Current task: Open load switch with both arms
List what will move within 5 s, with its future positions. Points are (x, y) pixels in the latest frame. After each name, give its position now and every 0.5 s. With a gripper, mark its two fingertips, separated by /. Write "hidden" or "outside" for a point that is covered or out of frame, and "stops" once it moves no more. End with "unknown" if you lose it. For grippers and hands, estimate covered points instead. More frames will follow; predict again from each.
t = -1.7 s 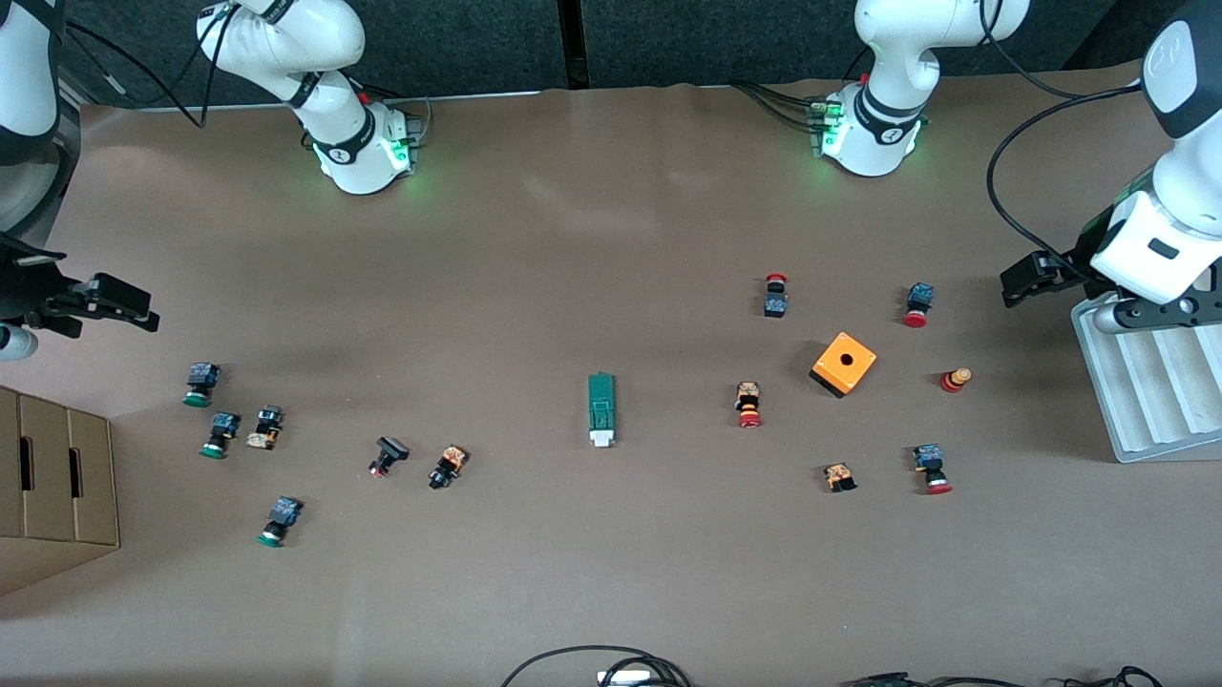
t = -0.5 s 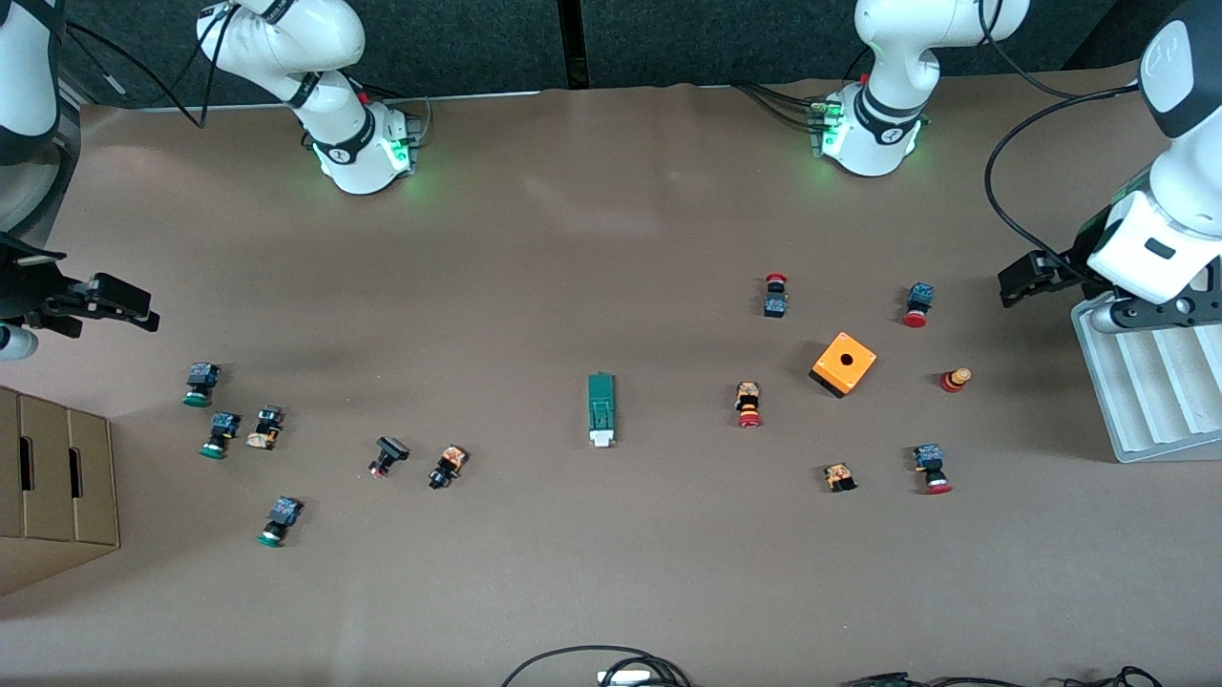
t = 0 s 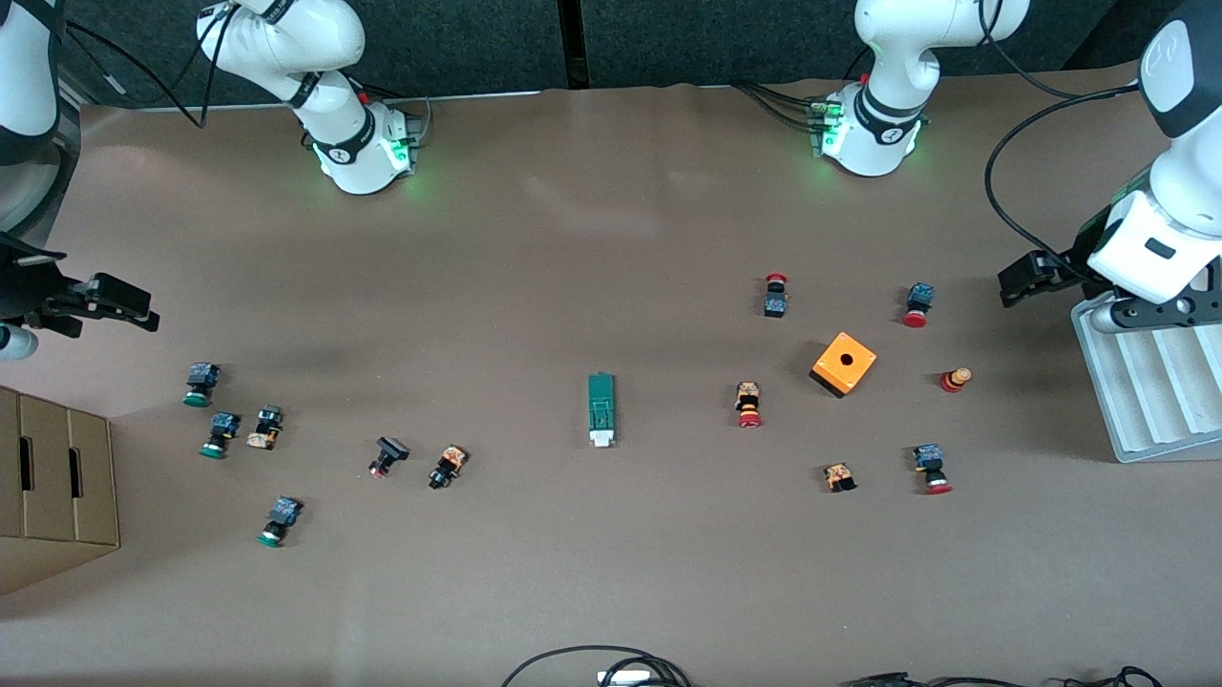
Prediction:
robot's left gripper: (1007, 302)/(1082, 294) (1002, 302)/(1078, 294) (969, 301)/(1043, 291) (903, 297)/(974, 280) (808, 306)/(874, 284) (726, 312)/(788, 286) (639, 329)/(696, 304) (593, 333)/(651, 318) (576, 343)/(630, 332) (571, 366)/(622, 360) (571, 381)/(621, 377)
robot's right gripper: (80, 333)/(152, 327) (80, 333)/(152, 327) (80, 333)/(152, 327) (80, 333)/(152, 327) (81, 333)/(152, 327) (81, 333)/(152, 327) (79, 332)/(150, 327) (93, 341)/(162, 337) (115, 348)/(180, 344) (153, 373)/(215, 373) (238, 378)/(293, 395)

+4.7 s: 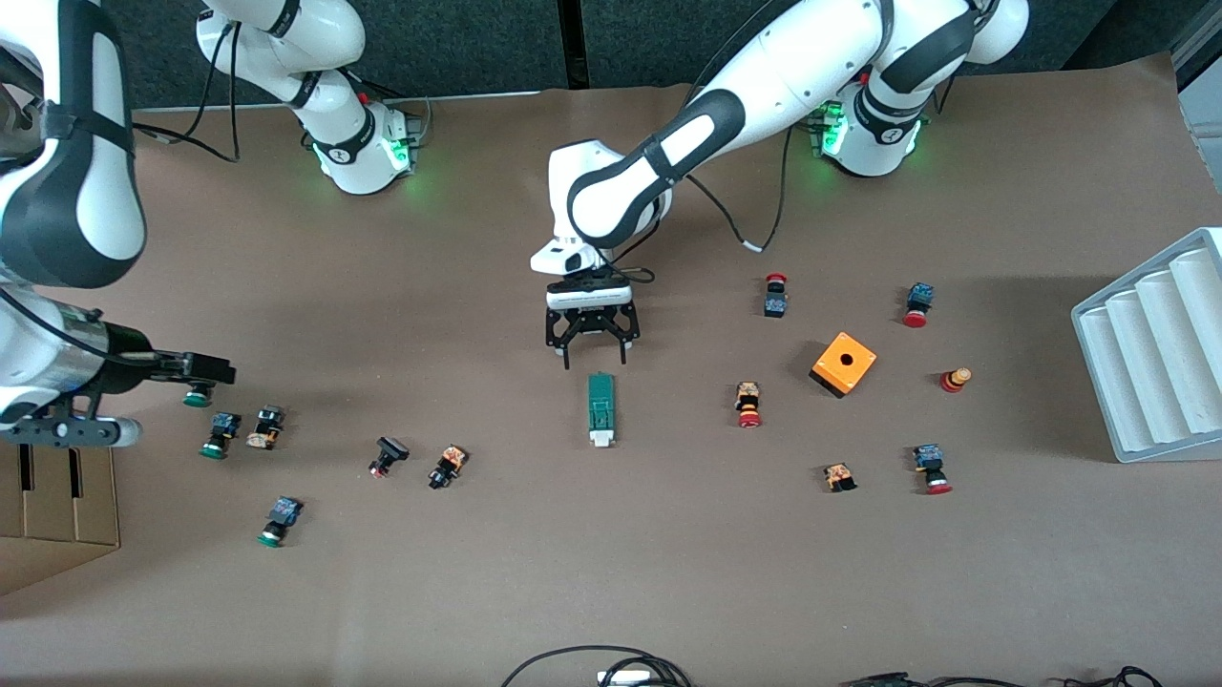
robot's left gripper: (569, 372)/(621, 366) (576, 384)/(625, 381) (580, 388)/(627, 387) (581, 395)/(623, 396) stops
robot's right gripper: (170, 376)/(231, 379) (278, 381)/(329, 406) (390, 394)/(425, 439) (493, 414)/(510, 468) (558, 423)/(563, 478) (595, 414)/(597, 465) (601, 411)/(603, 454) (602, 412)/(604, 448) (604, 417)/(605, 445) stops

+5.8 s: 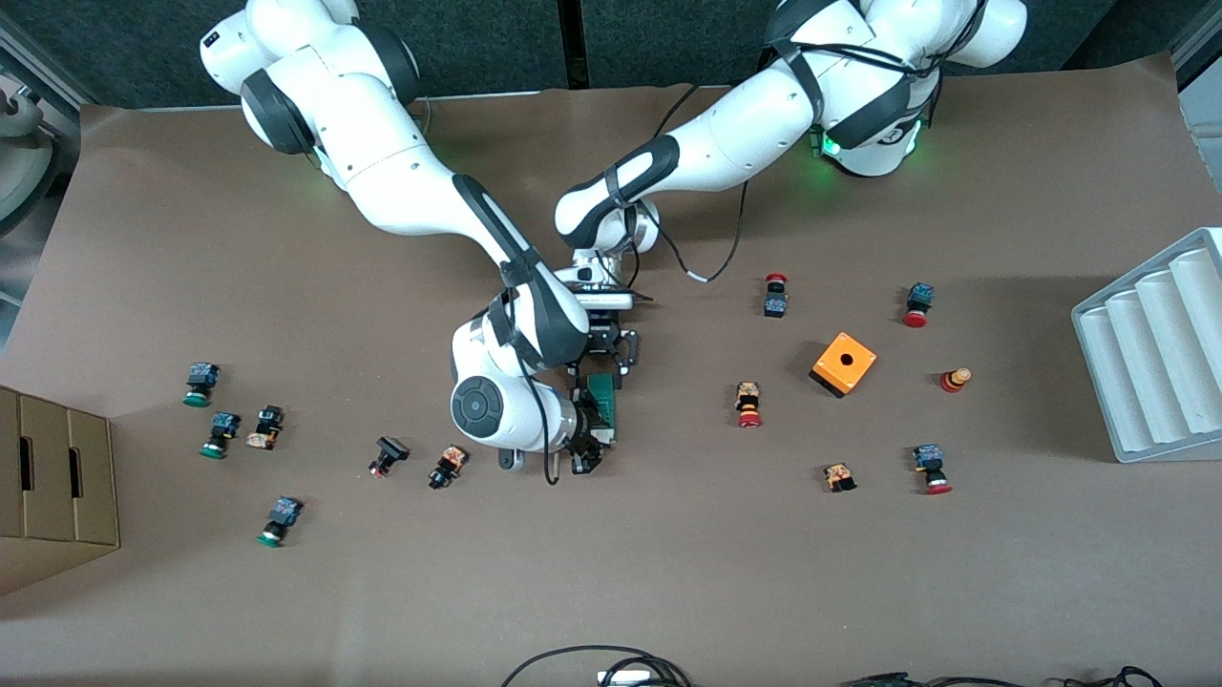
robot's right gripper: (603, 422)/(604, 441) (602, 422)/(603, 440) (602, 417)/(603, 435) (601, 412)/(603, 430) (603, 394)/(605, 412) (602, 390)/(604, 408) (601, 387)/(604, 406) (601, 386)/(603, 404) (600, 384)/(603, 401) (598, 381)/(601, 397) (599, 372)/(602, 388)

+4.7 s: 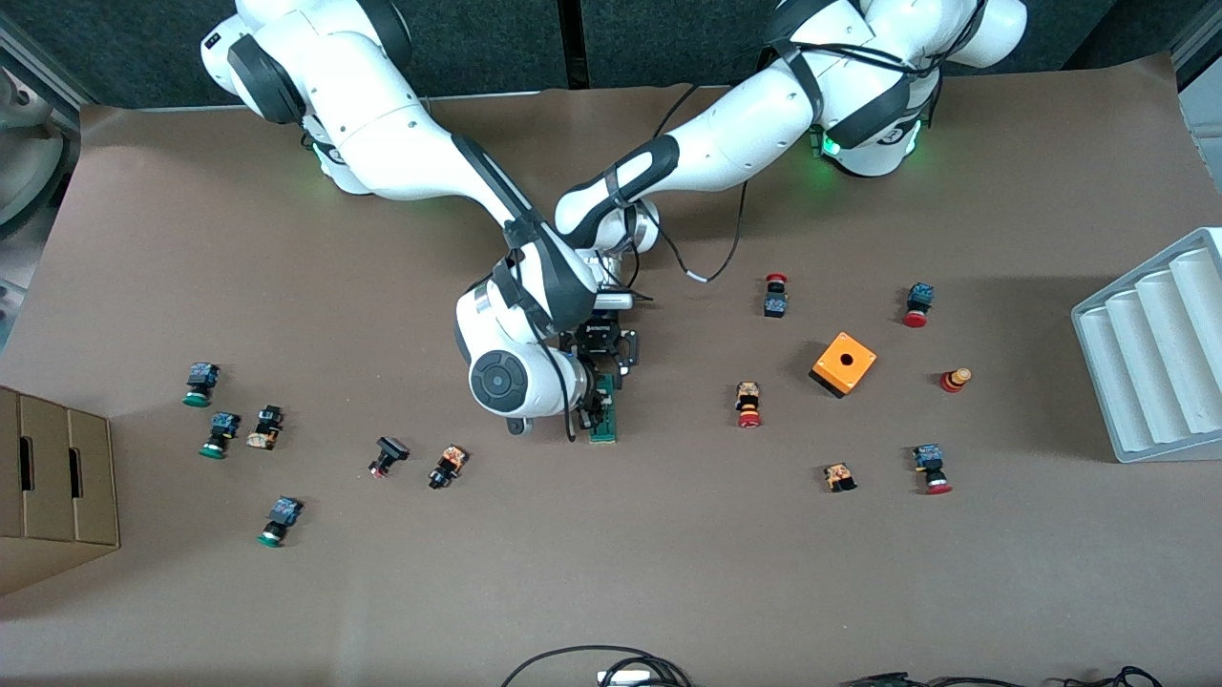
robot's left gripper: (579, 393)/(617, 392) (579, 393)/(617, 392) (579, 393)/(617, 392) (579, 393)/(617, 392) (579, 393)/(617, 392) (573, 392)/(622, 391) (574, 390)/(622, 387) (574, 385)/(622, 382) (584, 369)/(630, 372) (598, 355)/(647, 368) (634, 355)/(692, 371)
robot's right gripper: (599, 376)/(602, 392) (598, 371)/(601, 386) (596, 369)/(600, 384) (597, 370)/(600, 385) (579, 370)/(588, 405) (506, 370)/(538, 417) (378, 343)/(430, 375) (225, 323)/(285, 335) (138, 324)/(199, 319) (130, 339)/(193, 332) (117, 341)/(185, 334)

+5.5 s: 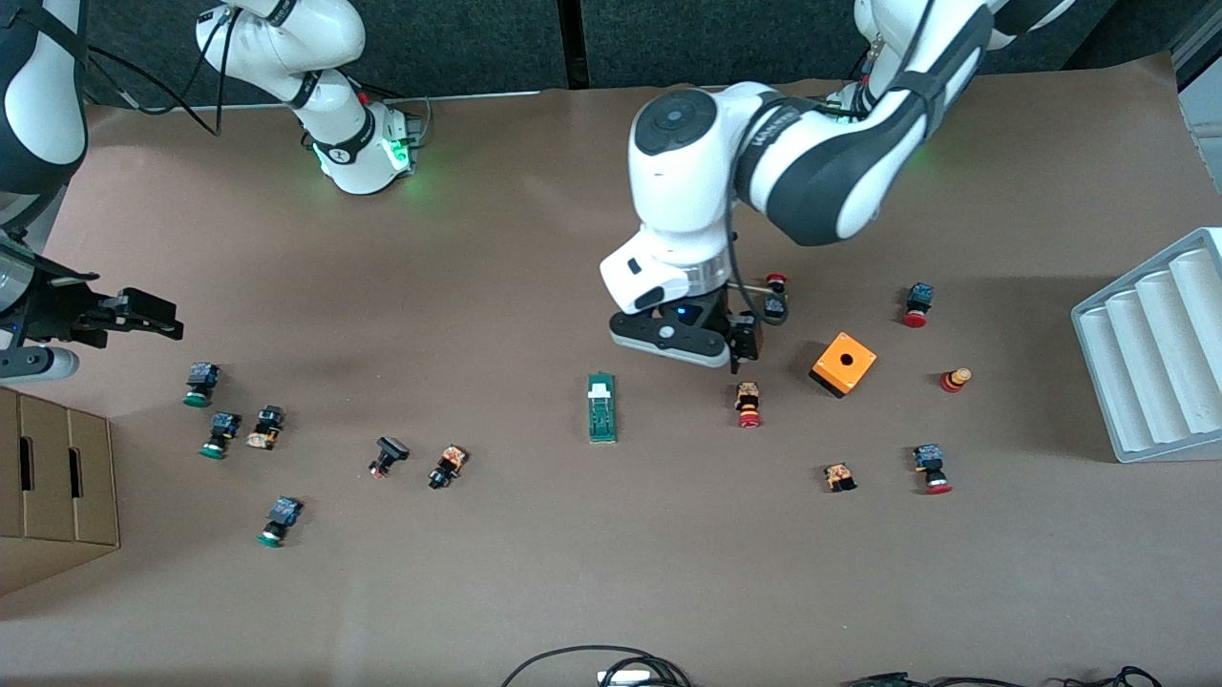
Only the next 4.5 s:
robot's left gripper: (668, 355)/(734, 371) (730, 354)/(803, 375) (902, 350)/(982, 369) (993, 319)/(1070, 323) (1007, 302)/(1082, 300) (1014, 303)/(1089, 298) stops

